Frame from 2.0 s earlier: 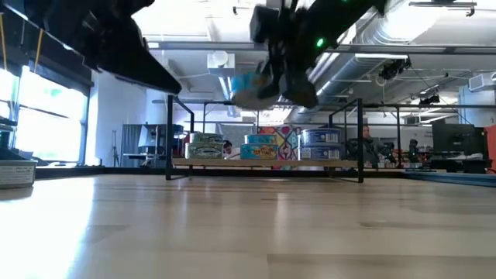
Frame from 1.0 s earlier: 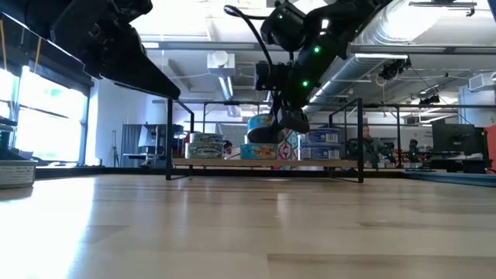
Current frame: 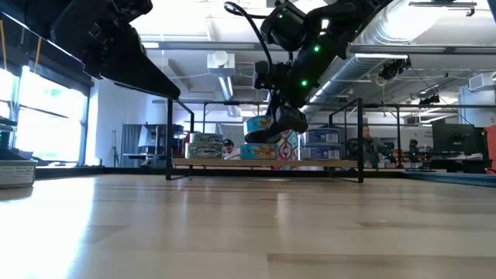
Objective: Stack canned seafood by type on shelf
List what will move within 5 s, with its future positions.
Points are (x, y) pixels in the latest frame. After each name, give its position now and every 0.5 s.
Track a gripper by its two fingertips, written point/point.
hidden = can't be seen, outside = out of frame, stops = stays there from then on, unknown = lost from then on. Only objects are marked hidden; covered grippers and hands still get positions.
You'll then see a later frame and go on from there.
green seafood can: (3, 174) (3, 174) (3, 174) (3, 174) (3, 174) (3, 174) (3, 174) (46, 176) (90, 177) (97, 177) (126, 170)
robot's left gripper: (180, 95)/(179, 94) (180, 95)/(179, 94) (182, 85)/(181, 83) (55, 116)/(54, 115) outside (60, 173)/(60, 173) (39, 134)/(39, 134) (62, 160)/(62, 160) (112, 137)/(109, 139) (83, 171)/(65, 181) (104, 168)/(103, 168)
robot's right gripper: (267, 135)/(266, 120) (264, 138)/(266, 124) (247, 106)/(253, 102) (259, 91)/(261, 96) (258, 91)/(262, 97) (258, 91)/(261, 97) (259, 96)/(263, 102) (259, 97)/(263, 103) (262, 104)/(265, 108) stops

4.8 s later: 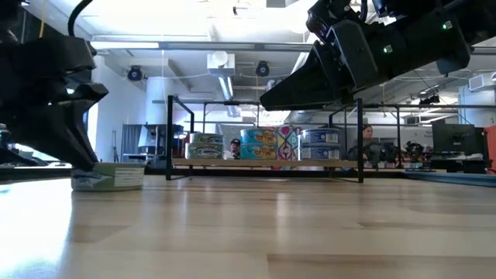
green seafood can: (108, 177) (152, 160) (196, 126) (218, 112) (210, 127) (205, 136) stops
robot's left gripper: (85, 177)/(84, 178) (135, 147)/(135, 147) (194, 108)/(194, 108) (223, 103)/(223, 103) (216, 117)/(216, 117) (211, 128)/(211, 128) (211, 130)/(211, 130) (211, 130)/(211, 130) (209, 129)/(209, 130) (210, 128)/(210, 132) (223, 115)/(224, 116)

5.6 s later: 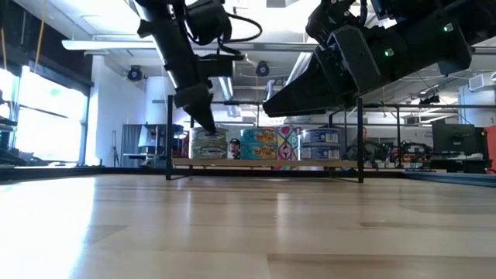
robot's left gripper: (213, 131)/(213, 133) (203, 137)/(203, 139) (207, 134)/(208, 135) (221, 149)/(222, 150) (213, 147)/(214, 149) (206, 145)/(207, 146) (213, 91)/(213, 91) (185, 69)/(185, 68) (165, 67)/(165, 65) (157, 81)/(157, 80) (145, 90)/(145, 88)
robot's right gripper: (264, 109)/(268, 114) (264, 110)/(268, 114) (264, 110)/(268, 114) (264, 110)/(267, 114) (265, 111)/(268, 115) (264, 111)/(269, 116) (317, 82)/(317, 90) (400, 28)/(383, 45) (409, 37)/(396, 52) (403, 29)/(389, 44) (391, 68)/(382, 80)

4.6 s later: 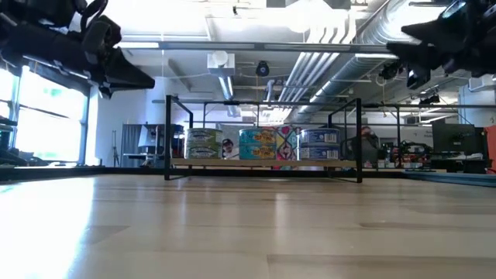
robot's left gripper: (155, 85)/(155, 83) (142, 92)/(142, 90) (130, 78)/(130, 78) (125, 76)/(125, 76) (127, 85)/(127, 85) (126, 91)/(126, 91) (127, 88)/(127, 88) (124, 79)/(124, 79) (122, 64)/(122, 64) stops
robot's right gripper: (402, 29)/(388, 43) (392, 69)/(383, 81) (393, 70)/(383, 82) (392, 80)/(383, 91) (387, 85)/(387, 86) (387, 85)/(387, 86) (387, 86)/(387, 86) (387, 85)/(387, 85) (387, 86)/(387, 86) (387, 85)/(387, 86) (392, 68)/(392, 68)

